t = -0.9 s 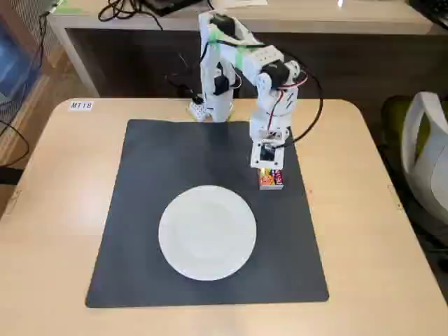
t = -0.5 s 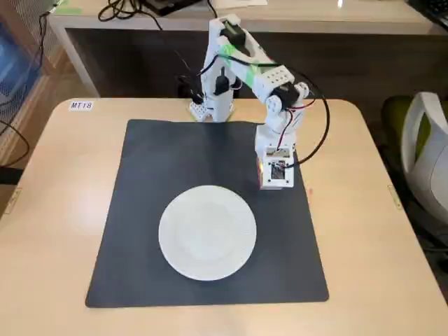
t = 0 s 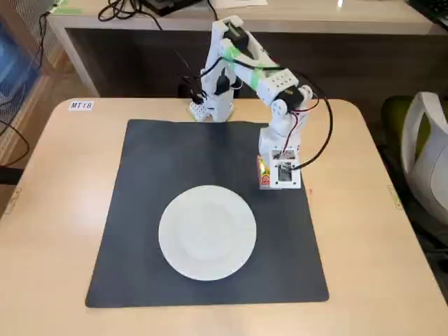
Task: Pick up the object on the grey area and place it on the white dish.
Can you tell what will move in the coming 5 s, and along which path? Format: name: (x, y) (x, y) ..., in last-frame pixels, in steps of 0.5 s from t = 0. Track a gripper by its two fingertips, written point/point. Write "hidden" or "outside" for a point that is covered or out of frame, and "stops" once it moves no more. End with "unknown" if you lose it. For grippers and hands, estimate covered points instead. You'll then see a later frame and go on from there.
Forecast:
colorful candy box: (270, 172) (270, 172) (269, 172) (267, 172) (265, 172) (243, 193) (221, 216) (219, 225) stops
gripper: (271, 166)/(276, 167) (262, 163)/(290, 166) (251, 168)/(280, 172) (255, 169)/(274, 171) (260, 169)/(275, 171) (234, 193)/(248, 200) (218, 210)/(228, 222) (215, 204)/(232, 232) (208, 184)/(208, 186) (208, 121)/(208, 121) (206, 153)/(206, 153)

